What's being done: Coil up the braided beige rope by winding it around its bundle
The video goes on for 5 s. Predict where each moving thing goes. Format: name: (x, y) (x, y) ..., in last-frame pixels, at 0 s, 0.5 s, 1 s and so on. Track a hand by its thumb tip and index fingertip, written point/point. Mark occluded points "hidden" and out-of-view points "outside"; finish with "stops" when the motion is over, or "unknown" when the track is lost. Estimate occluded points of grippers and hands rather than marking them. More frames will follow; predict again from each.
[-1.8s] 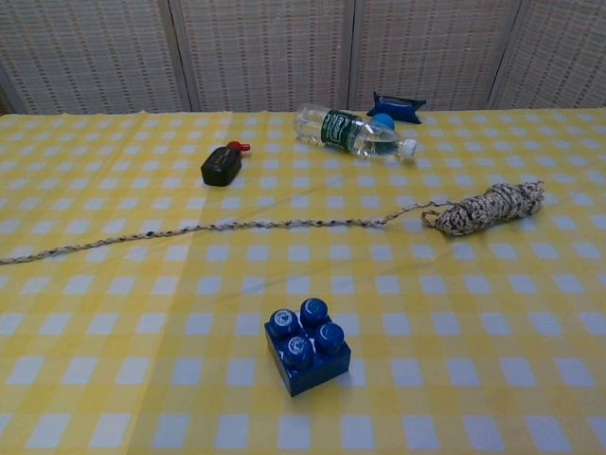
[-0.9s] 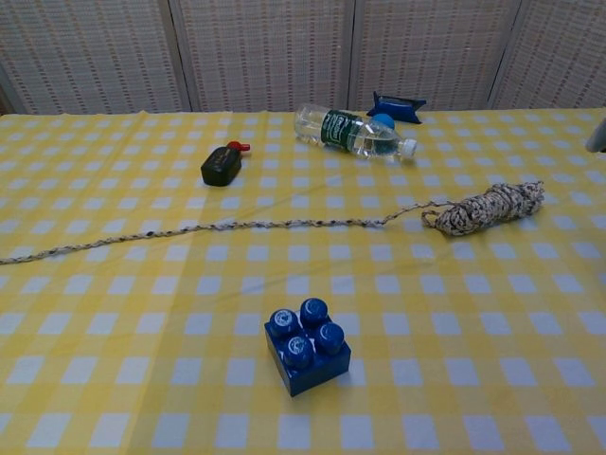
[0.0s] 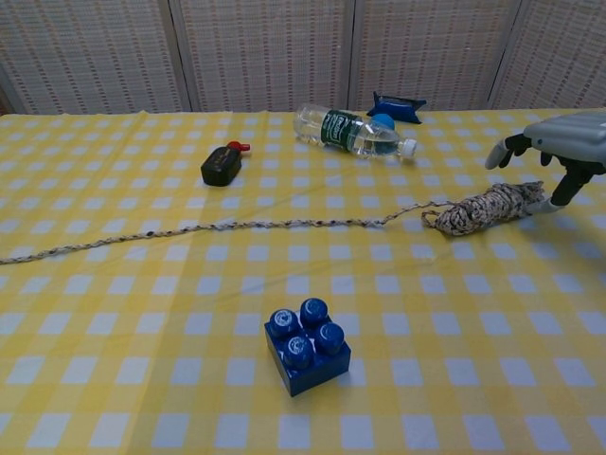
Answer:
braided beige rope bundle: (481, 210) (481, 210) (484, 213) (480, 214) (464, 190) (458, 156) (457, 150) (459, 151) (459, 156) (459, 160) (458, 163)
left robot hand: outside outside outside outside outside (0, 180)/(13, 146) (23, 215)/(41, 188) (51, 243)/(65, 223) (61, 251)/(72, 235) (65, 253)/(70, 243) (66, 252)/(66, 245)
right robot hand: (527, 209)/(490, 167) (511, 220)/(474, 188) (509, 225)/(489, 198) (501, 222)/(486, 197) (479, 200)/(472, 173) (467, 169)/(463, 140) (465, 163)/(460, 134) (466, 165)/(462, 136) (467, 170)/(463, 140) (467, 175)/(465, 145) (468, 177)/(465, 147)

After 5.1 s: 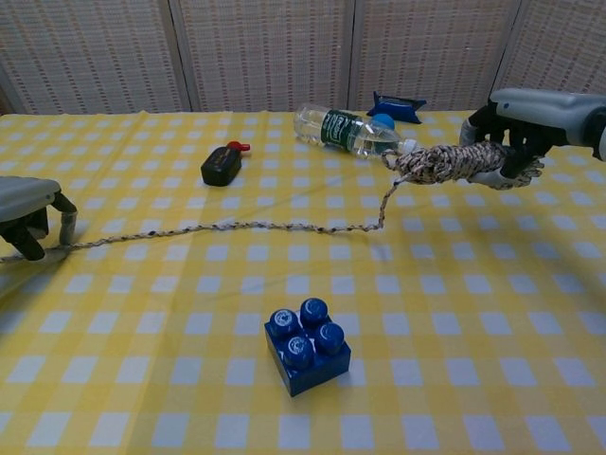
braided beige rope bundle: (458, 164) (456, 166) (446, 148) (400, 125) (300, 109) (224, 111) (211, 98) (269, 34) (307, 7) hidden (365, 2)
left robot hand: (66, 252)/(65, 246) (63, 252)/(61, 246) (58, 200)/(55, 193) (68, 127)/(63, 117) outside outside outside (119, 61)/(113, 51) (77, 108)/(71, 98) (46, 135)/(41, 125) (23, 129)/(19, 119)
right robot hand: (469, 177)/(465, 148) (467, 179)/(464, 150) (454, 163)/(453, 132) (410, 142)/(411, 110) (316, 129)/(319, 93) (244, 132)/(247, 94) (229, 125)/(233, 82) (271, 58)/(276, 20) (325, 10)/(330, 3) outside (365, 0)/(365, 0)

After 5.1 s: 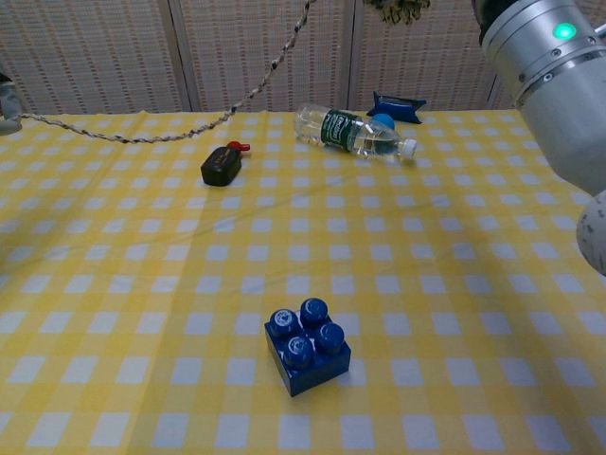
braided beige rope bundle: (365, 2) (315, 16) (250, 44) (194, 90) (185, 78) (238, 18) (128, 51) (136, 56) (270, 17) (268, 17) (219, 56)
left robot hand: (19, 126)/(15, 117) outside outside outside outside (108, 67)/(101, 57) (73, 119)/(68, 110) (56, 119)/(51, 109) (59, 46)/(53, 35) outside outside
right robot hand: (365, 0)/(365, 0) (313, 32)/(317, 0) (264, 69)/(274, 28) (216, 114)/(219, 72) (214, 111)/(212, 62) (259, 26)/(258, 0) (308, 0)/(312, 0) (331, 0)/(336, 0) (304, 14)/(308, 0) (273, 38)/(279, 2) (237, 82)/(242, 39)

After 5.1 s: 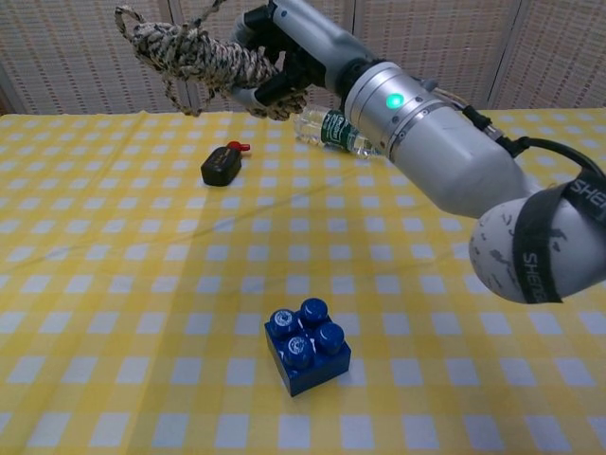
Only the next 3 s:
braided beige rope bundle: (208, 64) (179, 81) (179, 62) (201, 17) (228, 4) (231, 2) (255, 3)
left robot hand: outside outside outside (149, 14)/(142, 8) (119, 54)/(115, 41) (109, 61)/(120, 40) (65, 79)/(74, 45)
right robot hand: (229, 91)/(234, 48) (203, 112)/(207, 67) (199, 96)/(203, 49) (198, 37)/(205, 0) (213, 0)/(224, 0) (222, 0)/(233, 0) (249, 0)/(259, 0)

